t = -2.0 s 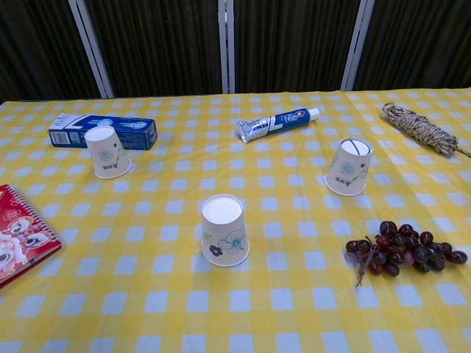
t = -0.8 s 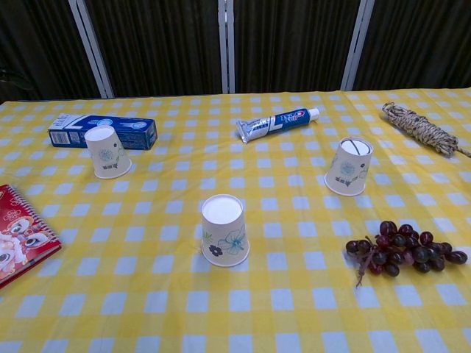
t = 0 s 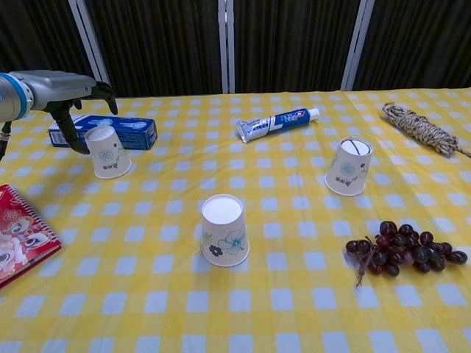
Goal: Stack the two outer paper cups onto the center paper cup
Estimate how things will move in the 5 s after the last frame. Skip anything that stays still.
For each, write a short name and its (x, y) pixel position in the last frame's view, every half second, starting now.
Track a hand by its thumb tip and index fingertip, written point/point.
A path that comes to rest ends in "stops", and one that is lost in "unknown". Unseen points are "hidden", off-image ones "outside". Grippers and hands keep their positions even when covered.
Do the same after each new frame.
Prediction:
white floral paper cup: (108, 152) (102, 156) (116, 128) (153, 92) (160, 136) (180, 159) (205, 177) (212, 181) (207, 175) (227, 221) (227, 224)
left hand: (88, 153)/(116, 113) (96, 164)/(111, 140) (111, 138)/(123, 113) (146, 105)/(161, 73) (149, 151)/(174, 119) (170, 173)/(194, 142) (195, 192)/(220, 162) (204, 196)/(229, 166) (199, 190)/(223, 160) (190, 211)/(255, 143) (168, 196)/(232, 113)

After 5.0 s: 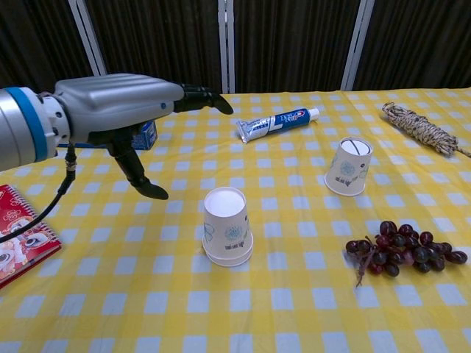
white paper cup with black stripe: (349, 167) (349, 167) (349, 167) (349, 167) (349, 168) (345, 166) (327, 150) (298, 141) (267, 163) (252, 168) (246, 177)
left hand: (168, 196)/(232, 113) (40, 186)/(85, 86) outside outside outside outside outside outside outside outside outside
right hand: outside outside outside (350, 160)/(327, 119) (357, 163)/(336, 128) (359, 169)/(343, 139) (341, 150)/(326, 120) (317, 141)/(296, 105) (288, 164)/(263, 125) (269, 170)/(248, 131) (262, 181)/(241, 142)

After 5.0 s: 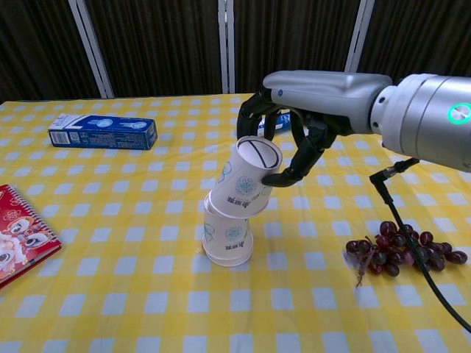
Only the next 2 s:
white paper cup with black stripe: (246, 177) (230, 196) (228, 207) (227, 219) (227, 219)
right hand: (262, 181)/(241, 142) (254, 179)/(217, 118) (283, 167)/(249, 107) (341, 159)/(312, 89) (402, 160)/(377, 71)

